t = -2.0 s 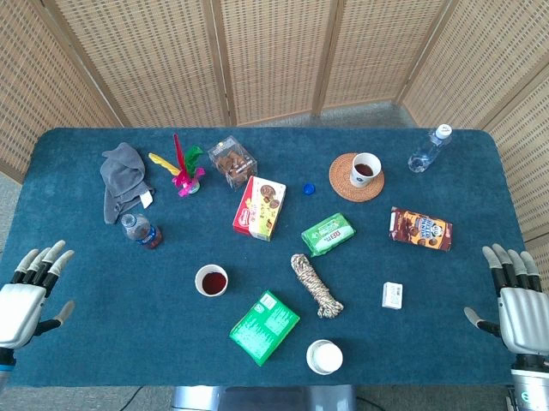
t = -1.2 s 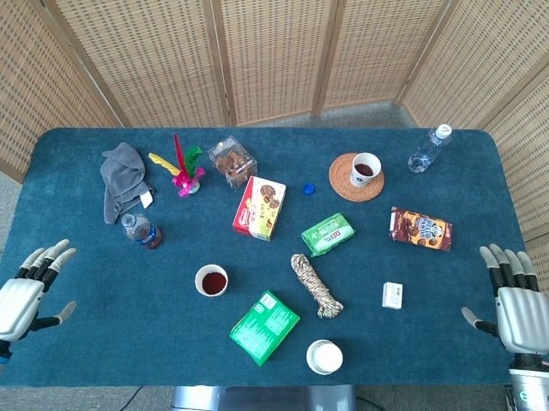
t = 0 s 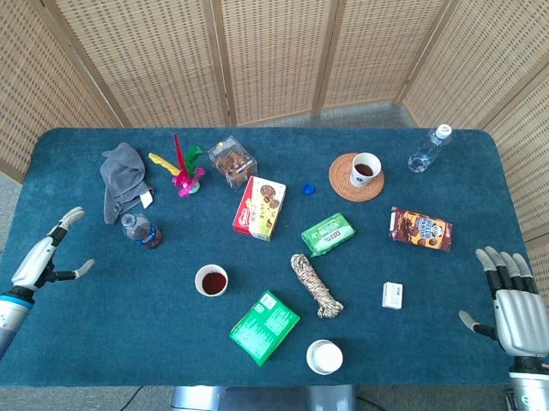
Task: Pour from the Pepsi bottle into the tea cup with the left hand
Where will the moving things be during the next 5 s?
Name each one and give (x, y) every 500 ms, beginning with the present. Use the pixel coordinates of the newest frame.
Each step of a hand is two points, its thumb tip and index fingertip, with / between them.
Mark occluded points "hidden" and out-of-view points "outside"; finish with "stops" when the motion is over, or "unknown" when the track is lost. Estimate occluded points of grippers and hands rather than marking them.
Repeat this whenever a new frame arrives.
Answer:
Pepsi bottle: (142, 231) (142, 231) (142, 231) (142, 231) (142, 231) (142, 231) (143, 231) (144, 229) (142, 231) (145, 235) (153, 239)
left robot hand: (93, 262)/(83, 212) (107, 255)/(97, 208) (123, 248)/(113, 203) (137, 247)/(129, 203) (141, 245)/(133, 201) (147, 244)/(140, 201) (149, 241)/(144, 202) (149, 239)/(147, 207) (146, 242)/(148, 212) (148, 249)/(156, 219) (155, 251)/(170, 223)

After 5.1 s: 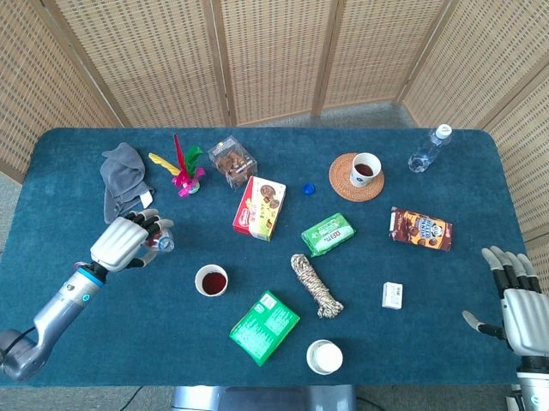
Pepsi bottle: (155, 240) (165, 241) (175, 240) (182, 240) (188, 241) (193, 241) (190, 242) (188, 241) (188, 240) (182, 241) (172, 240)
left robot hand: (156, 251)/(172, 223) (163, 251)/(182, 227) (174, 251)/(196, 229) (182, 252)/(206, 236) (187, 253)/(211, 241) (192, 254)/(217, 245) (190, 255)/(215, 247) (189, 255)/(214, 247) (188, 254)/(213, 247) (182, 254)/(206, 242) (171, 253)/(191, 230)
right robot hand: (465, 313)/(484, 250) (467, 313)/(486, 250) (469, 312)/(491, 249) (472, 311)/(496, 248) (473, 310)/(498, 247) (474, 310)/(499, 247) (476, 310)/(501, 247) (476, 310)/(501, 247) (474, 310)/(499, 248) (472, 312)/(496, 248) (469, 313)/(490, 250)

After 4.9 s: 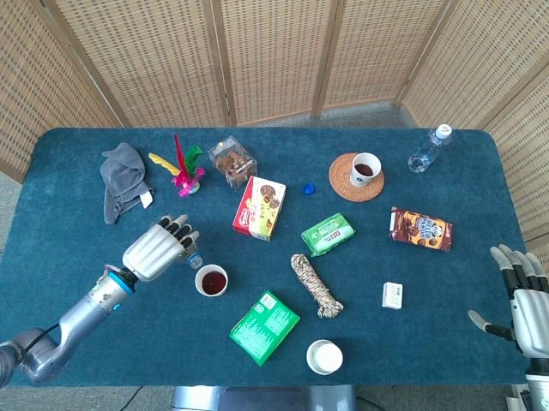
Pepsi bottle: (177, 241) (151, 235) (140, 232) (136, 233) (141, 236) (140, 239) (136, 240) stops
left robot hand: (176, 254)/(198, 234) (153, 250)/(165, 218) (147, 245)/(148, 213) (143, 243)/(143, 214) (148, 246)/(145, 215) (147, 249)/(139, 212) (142, 250)/(129, 209) (140, 250)/(125, 209) (141, 254)/(124, 211) (132, 262)/(114, 216) (112, 275)/(94, 226)
right robot hand: (470, 313)/(492, 249) (463, 315)/(481, 252) (458, 317)/(474, 253) (457, 317)/(472, 253) (456, 317)/(470, 253) (456, 316)/(471, 253) (455, 317)/(470, 254) (454, 317)/(468, 254) stops

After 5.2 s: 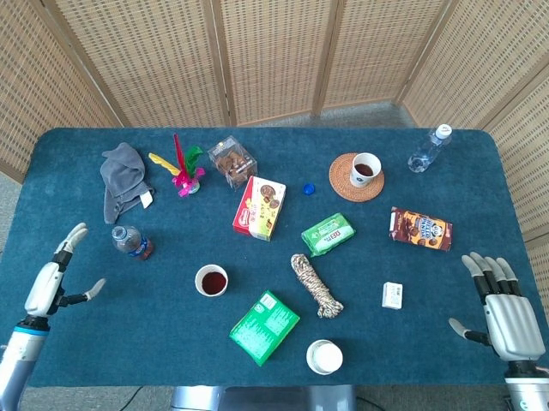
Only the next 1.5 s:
left robot hand: (104, 281)/(87, 230) (69, 286)/(56, 225) (57, 296)/(45, 235) (57, 297)/(49, 235)

